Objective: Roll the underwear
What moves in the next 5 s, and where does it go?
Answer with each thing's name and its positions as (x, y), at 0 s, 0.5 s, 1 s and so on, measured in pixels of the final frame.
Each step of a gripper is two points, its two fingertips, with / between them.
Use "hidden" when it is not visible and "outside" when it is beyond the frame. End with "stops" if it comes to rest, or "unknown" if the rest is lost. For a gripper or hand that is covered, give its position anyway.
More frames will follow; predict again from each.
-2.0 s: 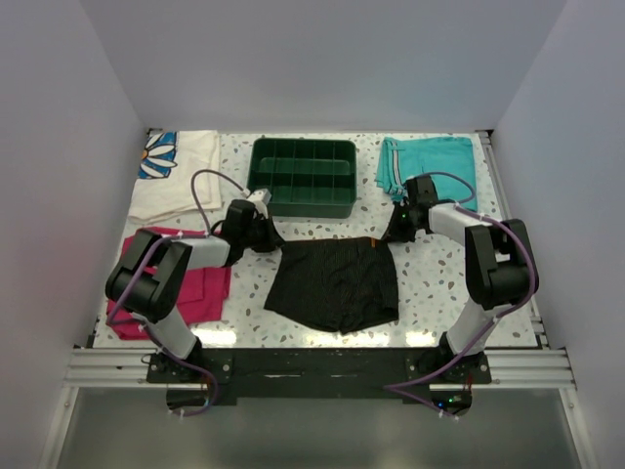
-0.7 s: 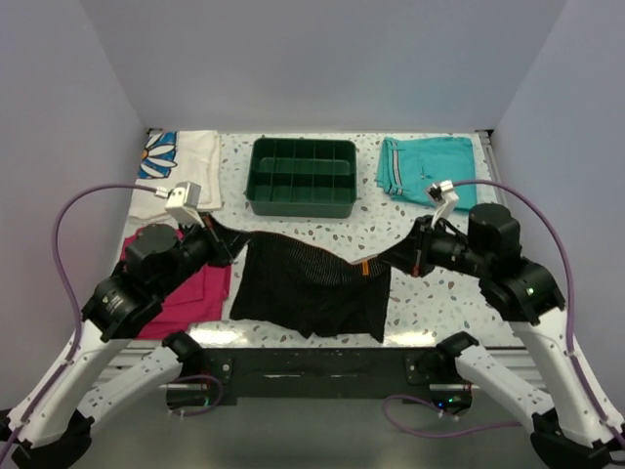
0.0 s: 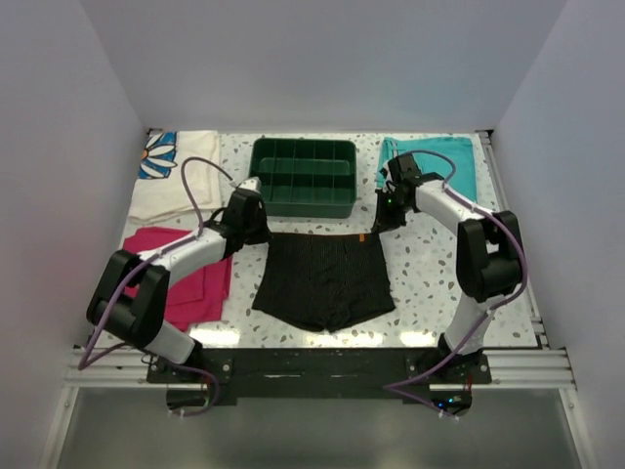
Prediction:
robot's left gripper: (269, 233)/(269, 233) (263, 219)/(284, 217) (271, 224)/(293, 222) (281, 255)/(301, 253) (273, 261)/(293, 258) (282, 231)/(303, 228) (319, 225)/(341, 227) (363, 229)/(384, 234) (366, 228)/(387, 232) (369, 228)/(388, 231) (370, 226)/(389, 229)
robot's right gripper: (374, 232)/(374, 232) (367, 220)/(382, 222) (359, 252)/(371, 254) (357, 291)/(369, 293) (368, 294)/(382, 296) (374, 258)/(388, 261) (391, 262)/(403, 267) (401, 282)/(412, 289) (398, 296)/(408, 303) (397, 296)/(407, 303) (393, 287)/(403, 293)

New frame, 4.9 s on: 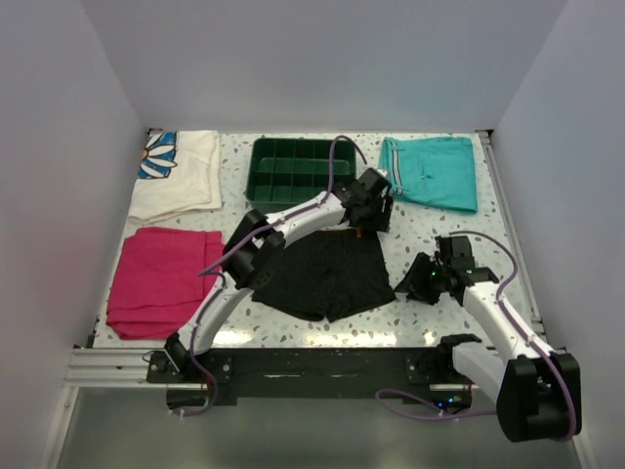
black pinstriped underwear: (324, 273) (324, 273) (324, 273) (324, 273) (325, 272) (327, 272) (324, 268) (316, 267) (308, 267) (304, 266) (301, 266)
robot's left gripper: (369, 227)/(389, 230) (370, 228)/(386, 230) (369, 229)/(385, 231) (372, 231)/(382, 232) (377, 233)/(379, 233) (382, 232)/(382, 232) (376, 219)/(376, 219) (339, 214)/(339, 214) (313, 217)/(313, 217) (285, 218)/(285, 218) (282, 219)/(282, 219)
robot's right gripper: (396, 289)/(406, 295) (386, 284)/(394, 289) (386, 285)/(393, 290) (387, 293)/(392, 296) (388, 294)/(388, 294) (389, 288)/(389, 288) (371, 281)/(371, 281) (344, 281)/(344, 281) (314, 282)/(314, 282) (295, 280)/(295, 280) (281, 277)/(281, 277)

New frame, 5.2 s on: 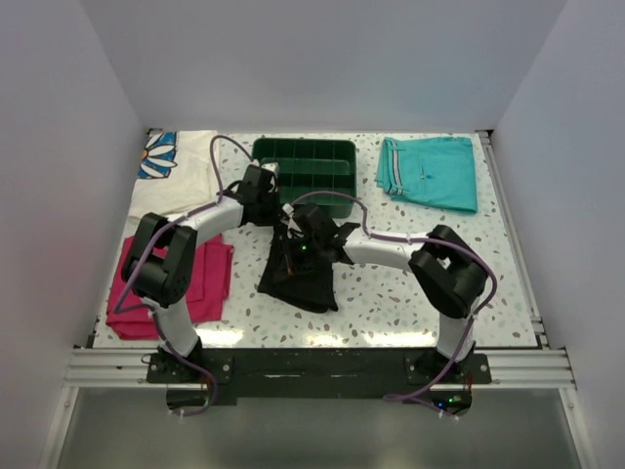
robot's left gripper: (279, 222)/(279, 222) (274, 222)/(274, 222) (268, 223)/(273, 223) (260, 220)/(276, 218) (250, 236)/(268, 233) (253, 265)/(270, 261) (261, 272)/(273, 270) (260, 281)/(270, 279) (263, 283)/(270, 281) (265, 285)/(267, 285) (262, 274)/(262, 274)
robot's right gripper: (275, 280)/(275, 280) (271, 282)/(271, 282) (266, 281)/(267, 281) (261, 276)/(271, 276) (321, 269)/(331, 270) (321, 292)/(331, 293) stops

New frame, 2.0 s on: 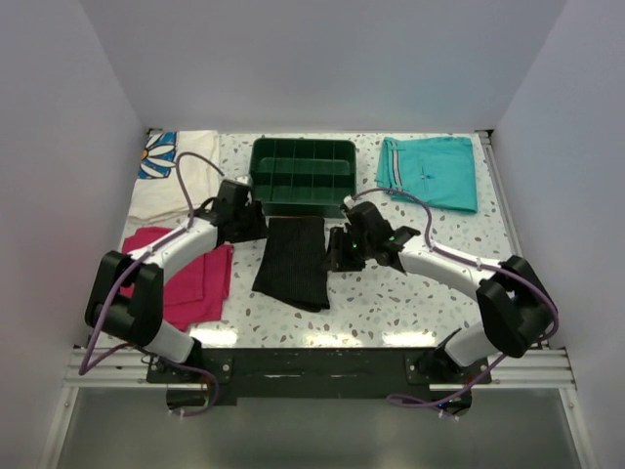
black pinstriped underwear: (294, 264) (295, 264) (297, 265) (298, 265) (300, 266) (301, 266) (302, 267) (304, 267) stops
robot's left gripper: (250, 236)/(268, 233) (253, 264)/(270, 261) (261, 272)/(273, 270) (260, 281)/(270, 279) (263, 283)/(270, 281) (265, 285)/(267, 285) (262, 274)/(262, 274) (251, 272)/(252, 272) (249, 275)/(250, 275) (251, 275)/(252, 274) (282, 292)/(284, 292)
robot's right gripper: (321, 269)/(331, 269) (321, 292)/(331, 293) (319, 296)/(329, 297) (319, 295)/(328, 297) (320, 295)/(330, 296) (322, 293)/(332, 294) (322, 293)/(332, 294) (318, 292)/(328, 293) (305, 287)/(314, 291) (311, 289)/(311, 289) (347, 294)/(347, 294)

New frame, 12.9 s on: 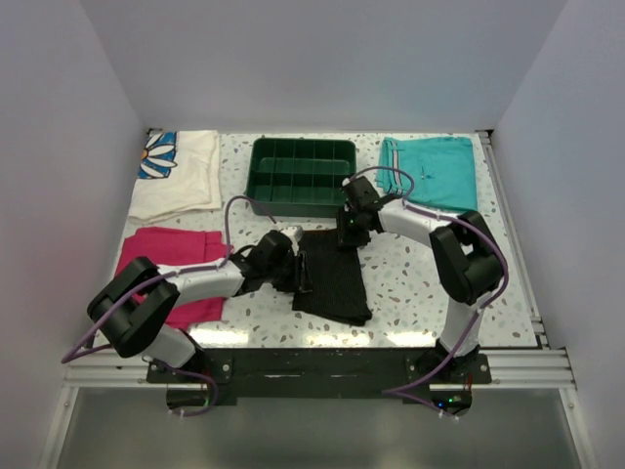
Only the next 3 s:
robot's left gripper: (302, 286)/(312, 287) (297, 239)/(313, 239) (299, 247)/(313, 246) (302, 244)/(315, 243) (300, 243)/(314, 242) (298, 231)/(312, 230) (300, 232)/(313, 231)
robot's right gripper: (337, 248)/(345, 248) (341, 239)/(350, 240) (356, 302)/(359, 302) (361, 317)/(362, 317) (362, 316)/(364, 316) (354, 297)/(360, 297) (361, 304)/(365, 304)

